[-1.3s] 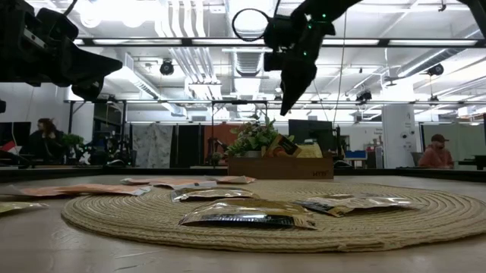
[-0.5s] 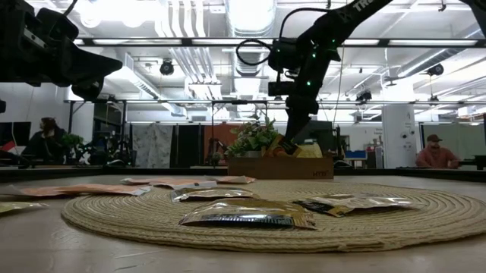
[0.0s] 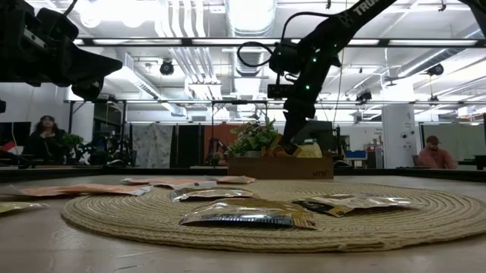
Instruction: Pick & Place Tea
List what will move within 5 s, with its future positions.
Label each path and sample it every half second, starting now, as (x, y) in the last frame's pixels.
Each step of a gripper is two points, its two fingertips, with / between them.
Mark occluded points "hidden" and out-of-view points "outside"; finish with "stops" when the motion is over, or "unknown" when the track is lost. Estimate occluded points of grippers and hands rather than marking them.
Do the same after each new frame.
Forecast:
orange tea packet: (283, 150) (284, 144) (285, 138) (286, 131) (285, 130) (282, 140) (284, 144) (281, 146) (280, 150) (279, 155) (279, 158)
robot's right gripper: (283, 143)/(284, 142) (286, 145)/(286, 145) (285, 135)/(285, 135) (290, 121)/(290, 121) (289, 118)/(289, 118) (284, 127)/(284, 127) (287, 133)/(287, 133) (285, 136)/(285, 136) (281, 138)/(281, 138) (279, 138)/(277, 138) (279, 124)/(277, 123)

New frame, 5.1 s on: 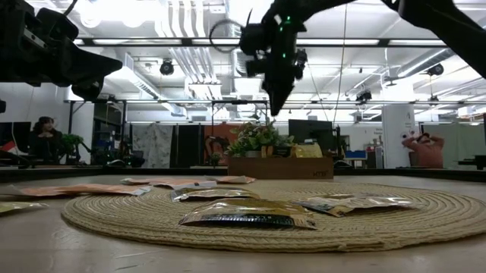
robot's right gripper: (276, 115)/(274, 116) (277, 111)/(277, 111) (286, 147)/(286, 147) (280, 152)/(280, 152) (274, 148)/(274, 148) (278, 133)/(278, 133) (275, 134)/(275, 134) (275, 137)/(273, 137) (277, 150)/(274, 148) (284, 162)/(281, 159) (287, 167)/(285, 165)

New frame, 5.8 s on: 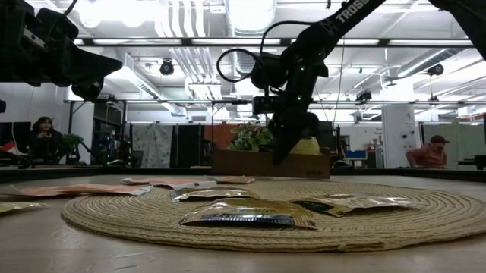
orange tea packet: (355, 204) (355, 204) (355, 204) (355, 204) (355, 204) (355, 204) (355, 204) (355, 204) (352, 203) (349, 202) (334, 191)
robot's right gripper: (275, 162)/(275, 162) (273, 162)/(273, 162) (273, 162)/(272, 162) (258, 125)/(257, 126) (252, 97)/(246, 101) (274, 78)/(263, 87) (365, 129)/(334, 135) (356, 188)/(311, 182) (338, 201)/(297, 191) (341, 217)/(318, 209) (313, 205)/(313, 205)

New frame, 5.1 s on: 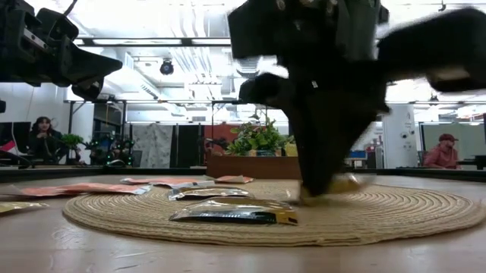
orange tea packet: (331, 189) (292, 69) (276, 46) (266, 49) (267, 17) (269, 7) (270, 4) (268, 3) (267, 2) hidden hidden
robot's left gripper: (116, 70)/(116, 70) (116, 70)/(116, 70) (116, 70)/(116, 70) (116, 70)/(116, 70) (116, 70)/(116, 70) (116, 70)/(116, 70) outside outside outside outside outside
robot's right gripper: (312, 191)/(312, 191) (272, 52)/(272, 52) (263, 15)/(263, 15) (256, 36)/(256, 36) outside outside outside outside outside outside outside

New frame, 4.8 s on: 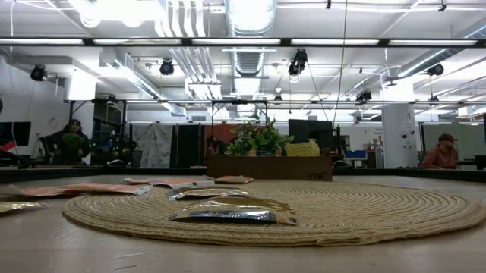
orange tea packet: hidden hidden hidden hidden hidden hidden hidden hidden hidden (282, 16) (268, 64)
robot's left gripper: outside outside outside outside outside outside outside outside outside (272, 2)/(272, 2) (259, 49)/(259, 49)

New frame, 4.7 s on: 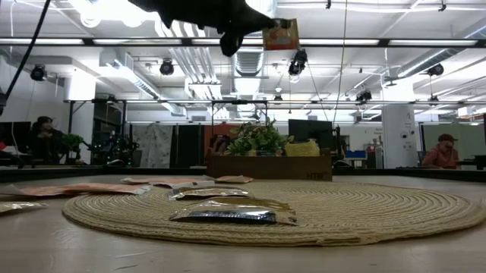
orange tea packet: (281, 34) (260, 83) (262, 111) (266, 136) (268, 143) (268, 151) (268, 159) stops
robot's left gripper: (270, 18)/(270, 18) (250, 68)/(250, 68) (252, 96)/(252, 96) (258, 118)/(258, 118) (260, 123)/(260, 123) (261, 131)/(261, 131) (259, 134)/(261, 130) (267, 90)/(267, 86) (246, 23)/(246, 23) outside outside

